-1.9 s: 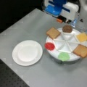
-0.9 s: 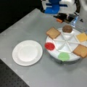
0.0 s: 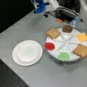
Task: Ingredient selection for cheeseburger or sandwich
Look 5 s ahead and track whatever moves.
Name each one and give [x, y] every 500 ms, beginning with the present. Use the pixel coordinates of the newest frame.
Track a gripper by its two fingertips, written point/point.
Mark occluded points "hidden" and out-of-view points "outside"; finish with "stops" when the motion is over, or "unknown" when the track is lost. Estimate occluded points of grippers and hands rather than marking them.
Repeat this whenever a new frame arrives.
gripper: [48, 17]/[55, 17] [47, 20]/[53, 18] [47, 24]/[53, 21] [47, 28]/[52, 26] [49, 28]/[53, 25] [48, 29]/[51, 25] [48, 31]/[51, 27] [49, 33]/[51, 28] [50, 33]/[52, 28] [50, 33]/[51, 28] [51, 34]/[52, 28]

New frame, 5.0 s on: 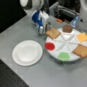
toy bread slice: [53, 33] [53, 33] [53, 33] [53, 33] [51, 32] [48, 31] [44, 29] [39, 29] [36, 32] [33, 37] [31, 42]
gripper: [51, 34]/[52, 28] [51, 34]/[52, 28] [51, 33]/[52, 29] [51, 32]/[51, 30] [50, 31]/[51, 30] [48, 30]/[49, 29] [42, 28]/[43, 27] [37, 26]/[37, 25] [35, 30]/[35, 30] [30, 33]/[30, 33] [29, 39]/[29, 39]

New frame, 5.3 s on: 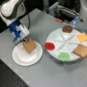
toy bread slice: [29, 45] [26, 48] [26, 48] [25, 48] [24, 47] [25, 47] [25, 48] [26, 50] [27, 51] stops
gripper: [28, 43]/[28, 43] [25, 46]/[25, 46] [24, 47]/[25, 46] [24, 46]/[24, 46] [22, 45]/[23, 45] [23, 46]/[23, 45] [23, 45]/[24, 45] [22, 45]/[25, 45] [21, 45]/[25, 44] [21, 44]/[25, 43] [21, 42]/[26, 44]

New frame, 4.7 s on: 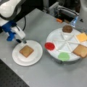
gripper: [21, 43]/[25, 43] [22, 42]/[28, 44] [26, 35]/[34, 38] [40, 31]/[49, 36] [49, 28]/[59, 33] [56, 31]/[66, 37] [57, 32]/[67, 38] [58, 33]/[67, 39] [59, 34]/[69, 39] [60, 35]/[69, 40] [61, 37]/[71, 42]

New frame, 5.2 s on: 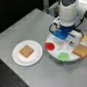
yellow cheese slice: [82, 37] [82, 37] [82, 37] [82, 37] [82, 37] [82, 37] [81, 35] [80, 34] hidden hidden hidden
toy bread slice: [81, 51] [81, 51] [81, 51] [81, 51] [81, 51] [82, 51] [83, 49] [83, 47] [84, 46] [84, 44] [84, 42]
green lettuce leaf: [64, 57] [64, 57] [64, 57] [64, 57] [64, 57] [65, 57] [67, 57] [69, 57] [72, 56] [74, 56] [77, 55]
red tomato slice: [50, 46] [50, 46] [50, 46] [50, 46] [50, 46] [50, 47] [51, 48] [52, 49] [53, 51] [55, 52] [57, 54]
gripper: [61, 37]/[71, 43] [61, 38]/[71, 44] [62, 39]/[72, 44] [62, 39]/[72, 45] [62, 39]/[72, 45] [61, 40]/[72, 44] [61, 40]/[72, 44] [60, 41]/[72, 43] [60, 41]/[72, 43] [60, 42]/[72, 42] [60, 43]/[72, 41]

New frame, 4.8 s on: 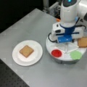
brown burger patty: hidden [55, 32] [53, 33] [52, 34] [52, 34] stops
toy bread slice: [84, 42] [84, 40] [83, 38] [82, 37] [82, 36] stops
green lettuce leaf: [76, 55] [79, 54] [80, 52] [82, 51] [82, 51] stops
red tomato slice: [57, 53] [59, 55] [62, 55] [64, 56] [65, 56] stops
gripper: [60, 43]/[72, 42] [61, 43]/[72, 41] [61, 44]/[72, 40] [61, 44]/[71, 40] [61, 44]/[71, 39] [61, 43]/[71, 39] [61, 43]/[72, 38] [62, 38]/[74, 36] [61, 36]/[74, 38] [57, 34]/[68, 38] [50, 30]/[60, 34]

